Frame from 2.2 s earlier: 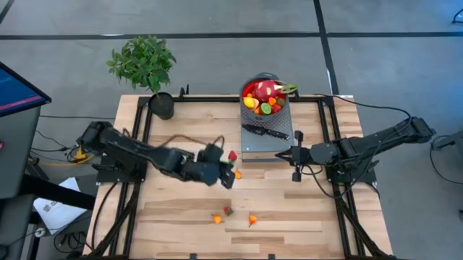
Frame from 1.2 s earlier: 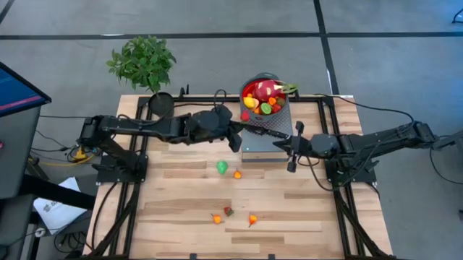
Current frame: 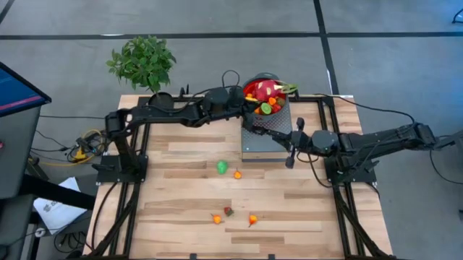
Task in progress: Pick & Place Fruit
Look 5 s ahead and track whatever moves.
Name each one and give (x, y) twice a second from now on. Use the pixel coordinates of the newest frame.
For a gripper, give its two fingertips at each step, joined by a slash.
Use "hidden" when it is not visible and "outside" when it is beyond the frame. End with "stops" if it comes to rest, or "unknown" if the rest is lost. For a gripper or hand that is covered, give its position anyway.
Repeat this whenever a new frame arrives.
robot's left gripper: (261, 103)/(261, 103) (258, 96)/(258, 96) (259, 98)/(260, 99) (258, 96)/(261, 100) (260, 106)/(260, 106) (263, 119)/(263, 119) (245, 140)/(245, 140) (217, 155)/(217, 155) (218, 155)/(218, 155) (233, 164)/(233, 164) (245, 181)/(245, 181)

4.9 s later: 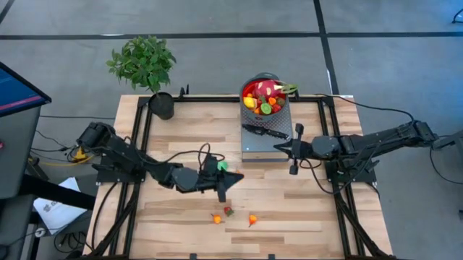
robot's left gripper: (244, 175)/(244, 175) (258, 195)/(258, 195) (232, 177)/(232, 177) (226, 160)/(226, 160) (227, 160)/(227, 160) (224, 158)/(229, 161) (220, 157)/(233, 162) (219, 157)/(234, 163) (220, 159)/(235, 166) (219, 159)/(234, 167) (217, 163)/(232, 171)

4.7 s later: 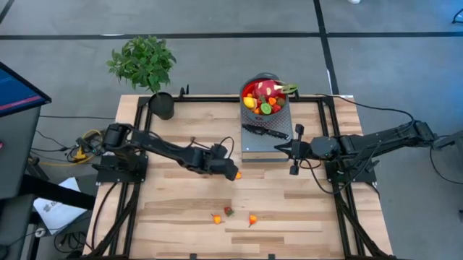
robot's left gripper: (218, 160)/(233, 168) (216, 162)/(231, 170) (215, 162)/(230, 169) (216, 164)/(227, 169) (218, 165)/(227, 168) (218, 165)/(227, 169) (218, 165)/(227, 168) (218, 164)/(227, 168) (218, 164)/(227, 168) (221, 159)/(230, 163) (223, 148)/(231, 153)

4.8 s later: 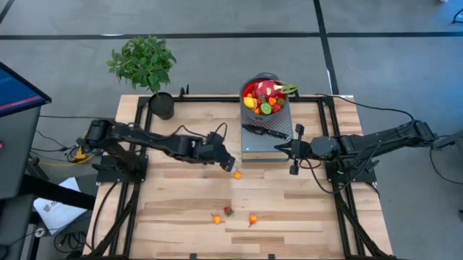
whole green lime: hidden hidden (238, 132) (236, 115) (234, 93) (246, 89) (254, 86) (251, 89) (249, 90) stops
robot's left gripper: (222, 153)/(231, 157) (232, 138)/(238, 144) (237, 129)/(243, 135) (238, 108)/(244, 115) (233, 87)/(240, 93) (243, 83)/(249, 88) (252, 78)/(259, 84) (249, 81)/(255, 87) stops
robot's right gripper: (274, 147)/(274, 147) (274, 147)/(274, 147) (276, 149)/(276, 149) (279, 149)/(279, 149) (281, 140)/(281, 140) stops

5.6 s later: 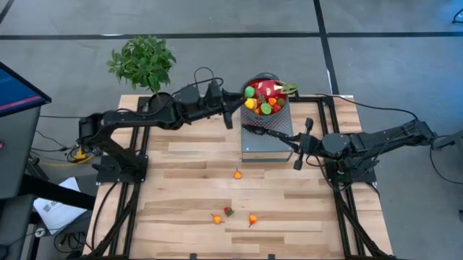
robot's left gripper: (245, 95)/(247, 99) (246, 113)/(247, 117) (249, 137)/(249, 142) (248, 158)/(248, 164) (243, 168)/(243, 173) (239, 171)/(240, 175) (235, 172)/(236, 176) (239, 185)/(240, 188) (241, 181)/(242, 184) (241, 179)/(243, 182) (240, 167)/(246, 178)
robot's right gripper: (280, 139)/(280, 139) (280, 145)/(280, 145) (282, 161)/(282, 161) (280, 168)/(280, 168) (274, 172)/(274, 172) stops

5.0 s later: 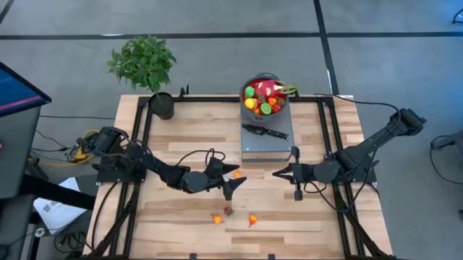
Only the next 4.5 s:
robot's left gripper: (240, 167)/(246, 178) (239, 169)/(246, 182) (232, 170)/(239, 183) (230, 169)/(239, 180) (230, 170)/(239, 180) (232, 167)/(240, 177) (232, 166)/(240, 176) (234, 168)/(239, 175) (235, 170)/(239, 175) (238, 167)/(242, 172)

